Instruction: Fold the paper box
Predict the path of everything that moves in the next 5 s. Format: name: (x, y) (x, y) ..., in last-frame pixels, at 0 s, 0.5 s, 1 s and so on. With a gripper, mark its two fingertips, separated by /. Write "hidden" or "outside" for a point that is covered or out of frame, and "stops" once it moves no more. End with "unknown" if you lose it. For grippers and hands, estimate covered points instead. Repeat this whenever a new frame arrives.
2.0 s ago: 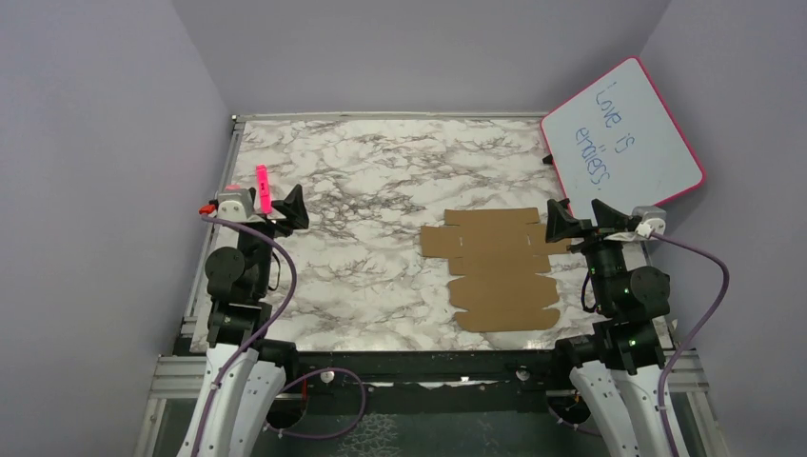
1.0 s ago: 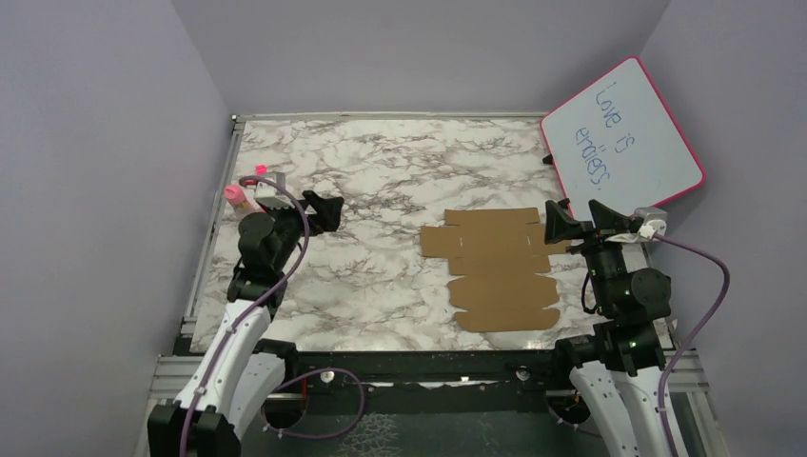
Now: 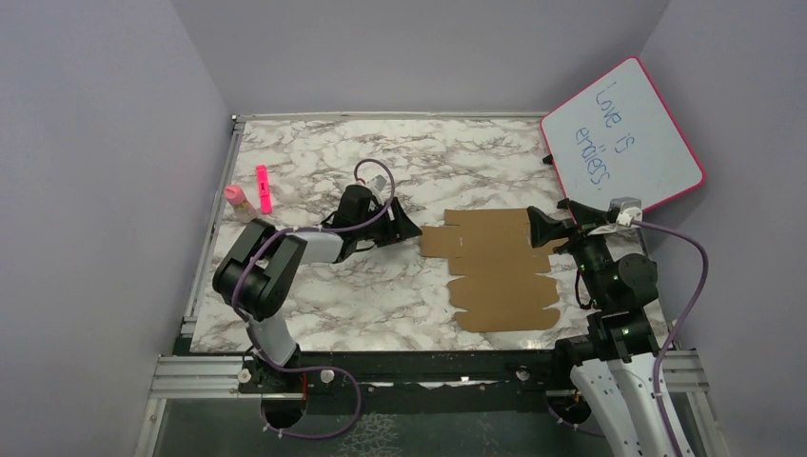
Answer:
brown cardboard box blank: (497, 268) (489, 266) (482, 265) (443, 268) (430, 264) stops
robot's left gripper: (407, 236)/(421, 232) (425, 241)/(428, 240) (413, 235)/(413, 235) (375, 237)/(375, 237) (355, 232)/(360, 231) (344, 208)/(363, 204) (363, 211)/(380, 205) (372, 213)/(389, 206) (379, 216)/(396, 209) (389, 217)/(405, 212) (394, 210)/(408, 210)
robot's right gripper: (531, 206)/(568, 200) (531, 205)/(568, 199) (524, 207)/(560, 196) (499, 212)/(528, 202) (480, 210)/(506, 206) (458, 206)/(479, 202) (445, 208)/(463, 207) (435, 215)/(452, 215) (432, 226)/(449, 226) stops

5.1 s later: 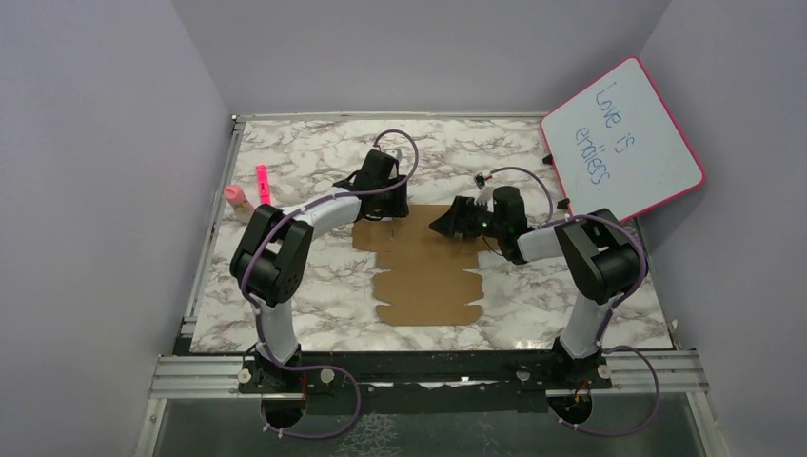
robot's left gripper: (393, 211)/(407, 212) (380, 198)/(401, 199) (401, 202)/(423, 205) (407, 217)/(429, 220) (406, 222)/(428, 224) (408, 222)/(429, 224) (409, 222)/(430, 224) (409, 221)/(430, 223) (408, 221)/(430, 224) (398, 218)/(423, 223) (396, 223)/(421, 228)
robot's right gripper: (431, 226)/(448, 225) (437, 219)/(459, 217) (464, 208)/(484, 210) (469, 213)/(478, 215) (469, 212)/(469, 212) (466, 205)/(466, 205) (458, 202)/(458, 202) (455, 199)/(455, 199) (465, 210)/(476, 209) (488, 206)/(506, 208) (487, 206)/(499, 211)

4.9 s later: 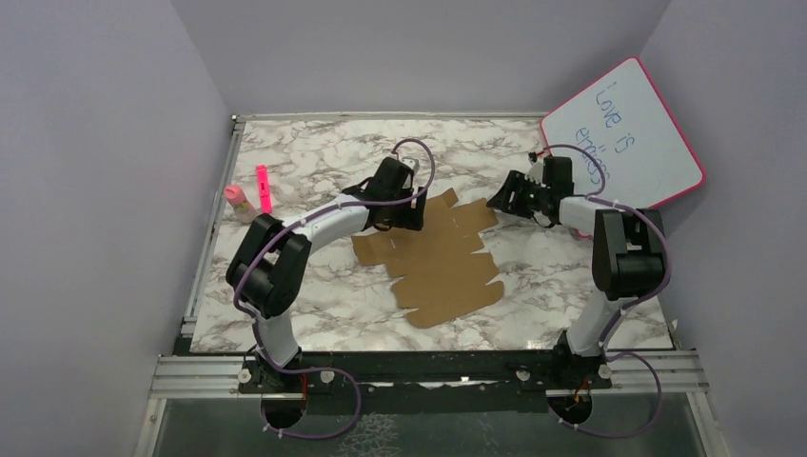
robot's left gripper: (396, 219)/(422, 224) (395, 231)/(420, 236) (396, 231)/(421, 235) (398, 230)/(422, 234) (400, 229)/(424, 232) (401, 227)/(425, 228) (403, 226)/(426, 226) (395, 226)/(421, 226) (348, 240)/(375, 233) (354, 258)/(367, 254) (365, 241)/(365, 241)
robot's right gripper: (489, 204)/(503, 209) (482, 210)/(487, 212) (486, 214)/(487, 214) (482, 209)/(484, 209) (475, 214)/(476, 213) (466, 216)/(467, 215) (451, 219)/(457, 216) (446, 212)/(465, 204) (415, 230)/(438, 217) (410, 246)/(435, 235) (406, 248)/(431, 240)

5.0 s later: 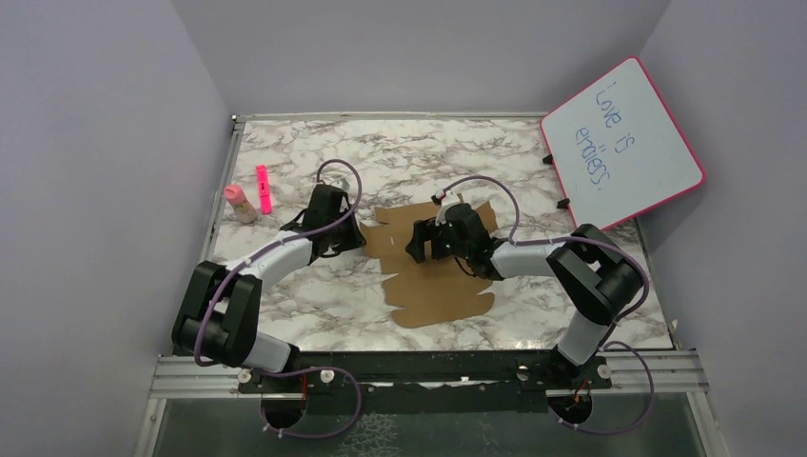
robot's left gripper: (365, 241)/(365, 241) (370, 222)/(370, 222) (390, 220)/(390, 220) (406, 222)/(410, 224) (362, 208)/(388, 213) (354, 248)/(375, 245) (371, 249)/(378, 247) (377, 252)/(378, 252) (394, 248)/(395, 248) (382, 239)/(394, 240) (390, 243)/(410, 244)
robot's right gripper: (406, 248)/(431, 240) (399, 243)/(422, 240) (401, 240)/(421, 240) (401, 240)/(421, 240) (406, 240)/(428, 238) (408, 244)/(431, 242) (406, 245)/(428, 242) (404, 244)/(426, 241) (403, 243)/(425, 240) (414, 234)/(440, 229) (456, 249)/(482, 249)

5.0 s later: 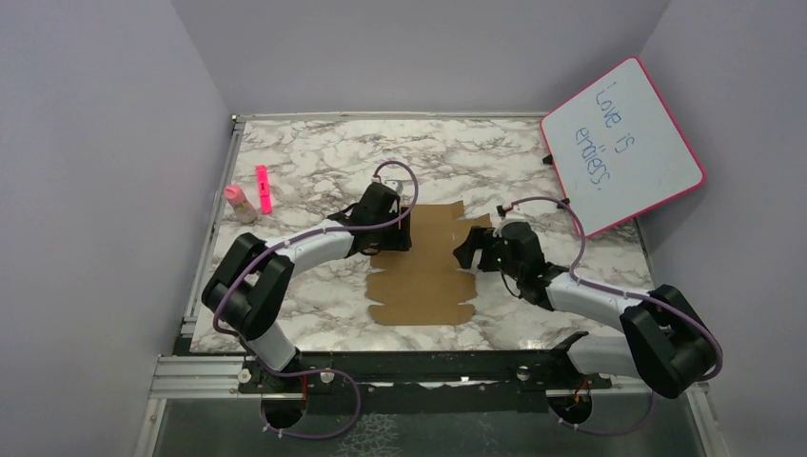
brown cardboard box blank: (422, 261) (424, 263) (420, 264) (418, 261) (417, 259) (417, 258) (416, 258) (415, 257) (411, 255) (403, 247) (402, 243)
robot's left gripper: (390, 243)/(410, 244) (398, 244)/(417, 245) (400, 244)/(420, 245) (403, 243)/(422, 244) (406, 244)/(425, 244) (366, 213)/(389, 211) (325, 219)/(350, 213) (341, 230)/(351, 227) (348, 222)/(348, 222) (345, 207)/(345, 207) (346, 203)/(346, 203)
robot's right gripper: (456, 250)/(482, 250) (457, 254)/(474, 257) (464, 256)/(465, 256) (459, 238)/(459, 238) (450, 236)/(451, 236) (444, 225)/(456, 221) (426, 212)/(449, 203) (418, 215)/(442, 204) (412, 206)/(436, 189) (412, 186)/(429, 163) (407, 197)/(414, 174)

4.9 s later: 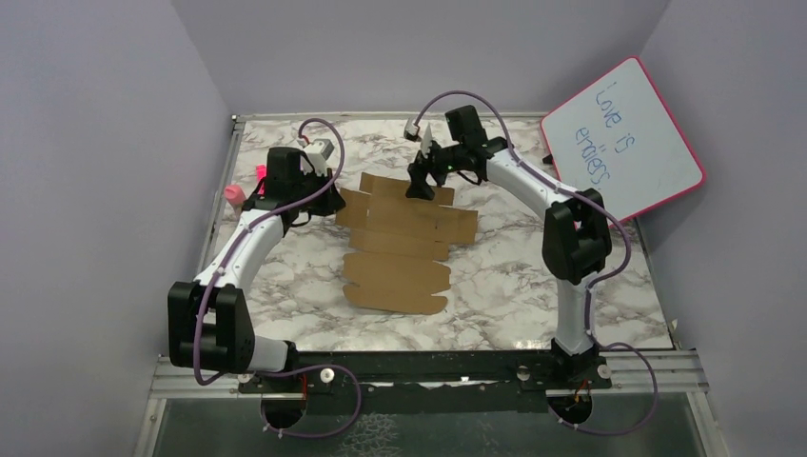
brown cardboard box blank: (401, 242) (405, 244) (407, 244) (409, 245) (414, 250) (421, 246) stops
robot's left gripper: (344, 202)/(344, 202) (350, 204)/(350, 204) (350, 202)/(350, 202) (356, 197)/(357, 197) (354, 208)/(362, 206) (340, 193)/(357, 189) (360, 177)/(375, 174) (378, 189)/(382, 189) (387, 202)/(390, 202) (369, 218)/(378, 216) (368, 229)/(379, 226)
robot's right gripper: (407, 195)/(416, 172) (407, 198)/(411, 179) (409, 198)/(409, 195) (422, 197)/(422, 196) (430, 206)/(431, 205) (430, 199)/(430, 198) (427, 197)/(427, 196) (425, 194)/(425, 193) (422, 190)/(422, 189) (418, 194)/(418, 194) (415, 200)/(416, 199)

